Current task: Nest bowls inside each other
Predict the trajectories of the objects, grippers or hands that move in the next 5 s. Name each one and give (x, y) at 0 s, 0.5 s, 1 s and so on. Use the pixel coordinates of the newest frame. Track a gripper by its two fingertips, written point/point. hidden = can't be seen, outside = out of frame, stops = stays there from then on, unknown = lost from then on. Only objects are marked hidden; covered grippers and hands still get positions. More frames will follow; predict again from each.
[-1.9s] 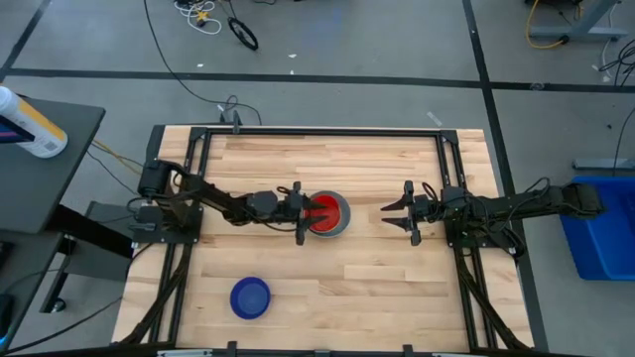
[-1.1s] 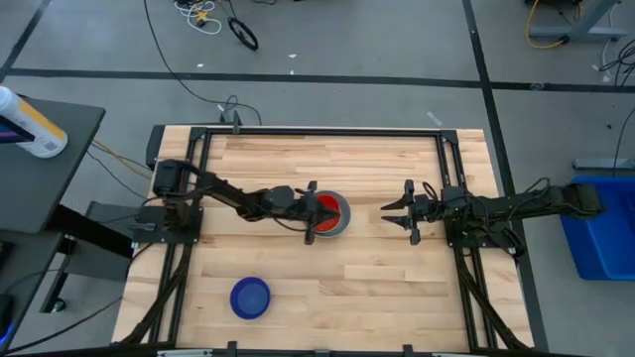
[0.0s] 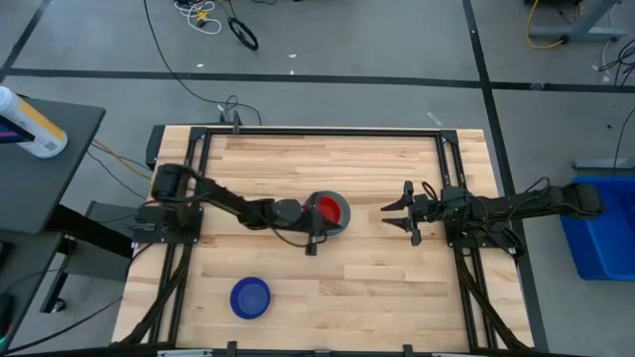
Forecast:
blue bowl: (250, 297) (250, 297) (250, 297) (250, 297) (250, 297) (250, 297) (250, 297) (250, 297) (250, 297) (259, 287) (283, 256)
robot's left gripper: (340, 226)/(340, 226) (300, 233)/(300, 233) (271, 266)/(270, 272) (260, 268)/(256, 286) (260, 272)/(257, 289) (261, 272)/(258, 289) (260, 271)/(258, 287) (259, 273)/(258, 285) (258, 274)/(257, 282) (262, 269)/(262, 269) (283, 236)/(283, 236)
robot's right gripper: (382, 220)/(381, 210) (383, 228)/(381, 215) (384, 233)/(381, 218) (385, 235)/(381, 220) (385, 235)/(381, 220) (387, 239)/(382, 226) stops

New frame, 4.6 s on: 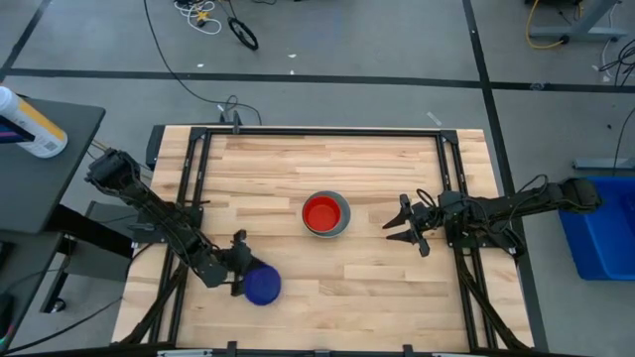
blue bowl: (261, 285) (289, 249) (299, 223) (313, 213) (318, 211) (317, 212) (317, 215) (316, 215) (317, 214) stops
robot's left gripper: (266, 264)/(266, 264) (287, 228)/(287, 229) (299, 201)/(299, 201) (314, 192)/(315, 192) (317, 193)/(317, 194) (316, 194)/(316, 194) (316, 197)/(316, 197) (316, 198)/(316, 198) (317, 197)/(317, 197) (319, 198)/(320, 200) (320, 194)/(322, 207)

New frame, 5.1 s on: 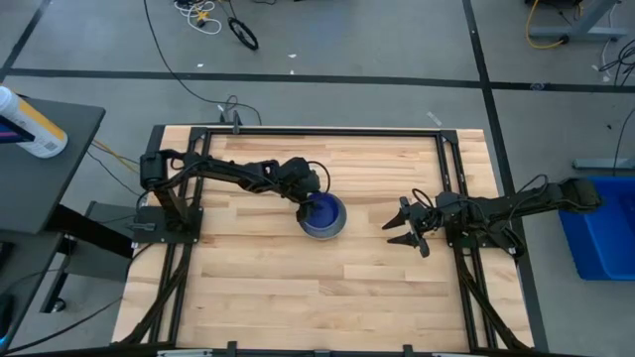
robot's left gripper: (320, 193)/(322, 208) (319, 199)/(320, 215) (316, 188)/(318, 206) (308, 188)/(311, 206) (281, 175)/(282, 199) (242, 190)/(241, 212) (226, 188)/(221, 208) (245, 200)/(239, 220) (248, 204)/(242, 224) (251, 203)/(247, 222) (252, 209)/(247, 228)
robot's right gripper: (387, 241)/(383, 229) (388, 242)/(383, 228) (388, 242)/(383, 229) (386, 240)/(383, 226) (390, 232)/(385, 219) (406, 224)/(402, 214) (410, 227)/(407, 219) (414, 231)/(410, 224) (407, 241)/(403, 233) (408, 246)/(402, 237) (404, 243)/(398, 232)

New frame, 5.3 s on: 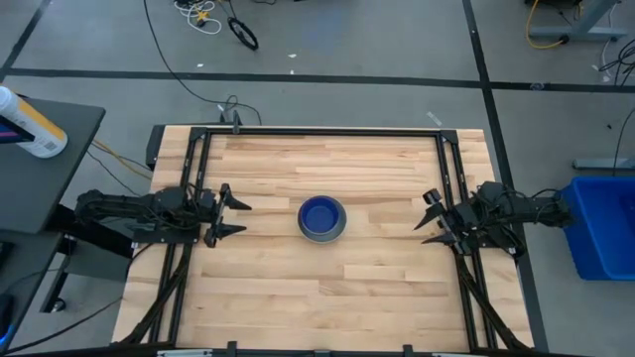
robot's right gripper: (422, 242)/(414, 229) (406, 236)/(401, 222) (406, 237)/(400, 220) (406, 238)/(400, 219) (405, 238)/(398, 220) (403, 238)/(397, 222) (411, 243)/(404, 230) (406, 236)/(401, 225) stops

